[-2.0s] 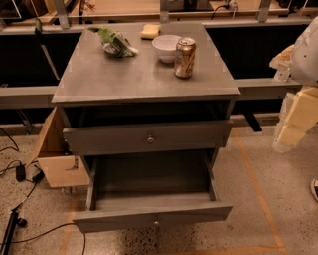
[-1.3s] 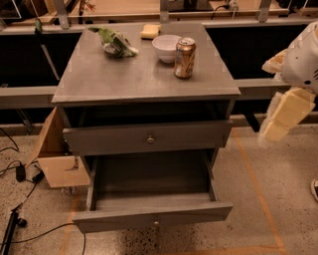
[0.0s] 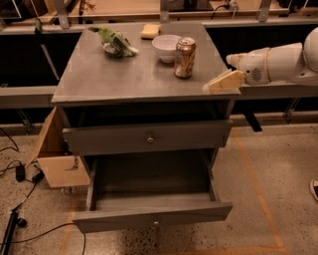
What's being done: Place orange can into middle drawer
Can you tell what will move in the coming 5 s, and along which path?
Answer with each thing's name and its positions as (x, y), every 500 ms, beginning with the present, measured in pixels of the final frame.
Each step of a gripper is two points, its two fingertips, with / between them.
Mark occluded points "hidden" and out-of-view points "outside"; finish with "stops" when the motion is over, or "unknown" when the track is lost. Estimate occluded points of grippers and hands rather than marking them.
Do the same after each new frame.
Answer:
orange can: (185, 58) (185, 58) (185, 58) (185, 58) (185, 58) (185, 58) (185, 58) (185, 57) (188, 52) (195, 45) (209, 37)
robot gripper: (205, 90)/(228, 59) (204, 90)/(228, 58) (207, 85)/(232, 54) (207, 71)/(237, 41) (199, 65)/(230, 40) (189, 64)/(219, 41) (180, 62)/(208, 41) (176, 59)/(192, 44) (177, 54)/(188, 42) (185, 47)/(195, 34) (197, 39)/(207, 25)

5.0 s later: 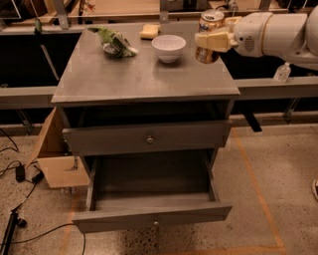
orange can: (209, 37) (207, 65) (195, 104) (191, 125) (183, 136) (171, 153) (161, 167) (156, 172) (152, 177) (149, 182) (146, 186)
robot gripper: (197, 39)/(207, 25) (194, 67)/(205, 53) (182, 105)/(194, 92) (179, 127)/(189, 114) (172, 139)/(181, 126) (162, 157)/(170, 142) (153, 173)/(159, 157) (149, 179)/(154, 162) (146, 183)/(151, 167) (143, 188)/(148, 172) (140, 194)/(144, 176)

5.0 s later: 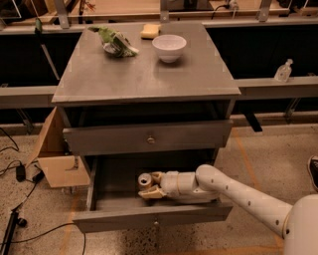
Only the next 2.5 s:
orange can: (146, 186) (149, 192) stops
robot gripper: (140, 194)/(144, 176) (141, 200)/(149, 170) (146, 197)/(159, 163) (161, 179)/(168, 165) (175, 158)/(178, 153) (183, 142)/(184, 139)

